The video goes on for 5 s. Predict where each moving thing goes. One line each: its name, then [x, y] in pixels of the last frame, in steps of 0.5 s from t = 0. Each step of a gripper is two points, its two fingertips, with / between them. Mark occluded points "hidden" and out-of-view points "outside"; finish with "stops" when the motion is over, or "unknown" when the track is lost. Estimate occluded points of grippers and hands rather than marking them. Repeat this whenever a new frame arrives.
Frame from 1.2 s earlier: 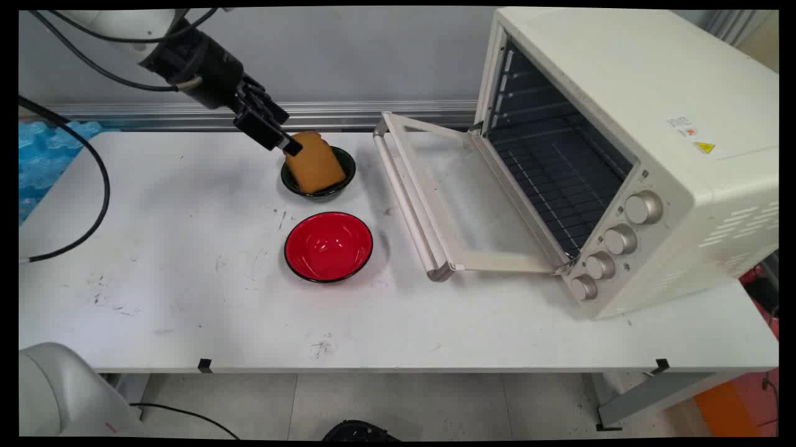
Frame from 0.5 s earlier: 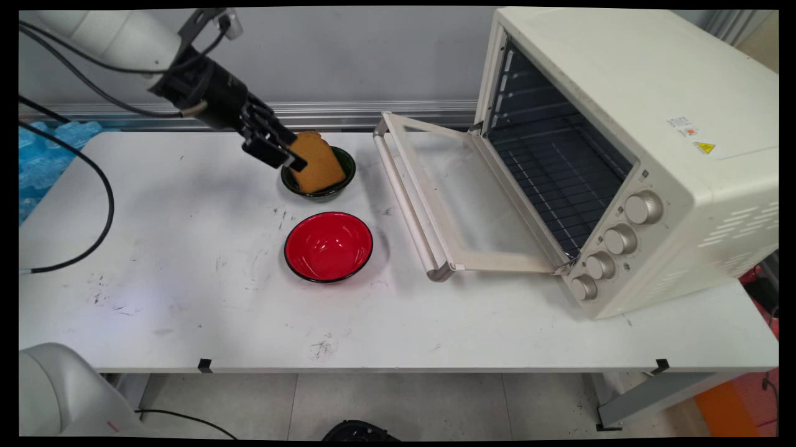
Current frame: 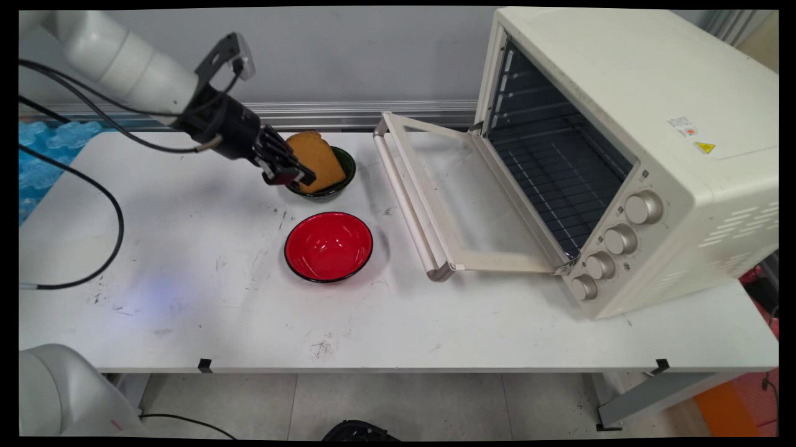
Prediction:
black two-finger gripper: [308, 181]/[312, 176] [329, 190]/[331, 185] [347, 194]/[349, 189] [365, 196]/[367, 191] [378, 197]/[381, 192] [387, 197]/[389, 192] [391, 199]/[393, 194] [391, 202]/[394, 197] [394, 204]/[396, 199] [396, 206]/[399, 201] [400, 204]/[403, 199]

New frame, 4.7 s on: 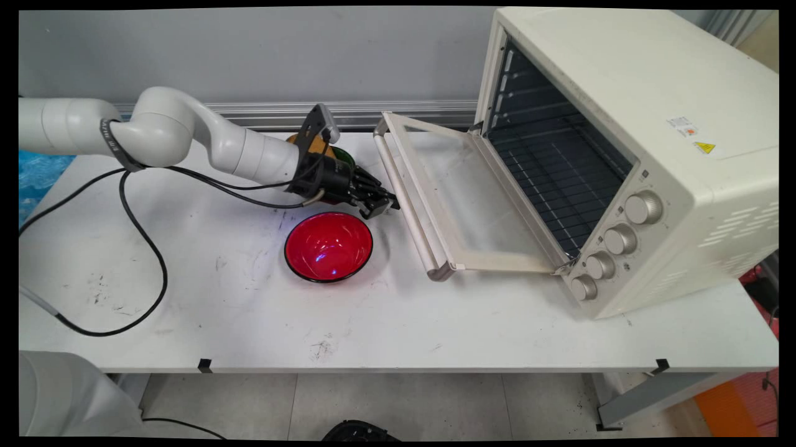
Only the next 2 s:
toaster oven glass door: [460, 195] [462, 193] [470, 184] [477, 178] [485, 172]
black two-finger gripper: [398, 206]/[400, 201] [402, 201]/[405, 196] [412, 181]/[414, 176] [421, 168]/[423, 163] [430, 155]/[433, 150]

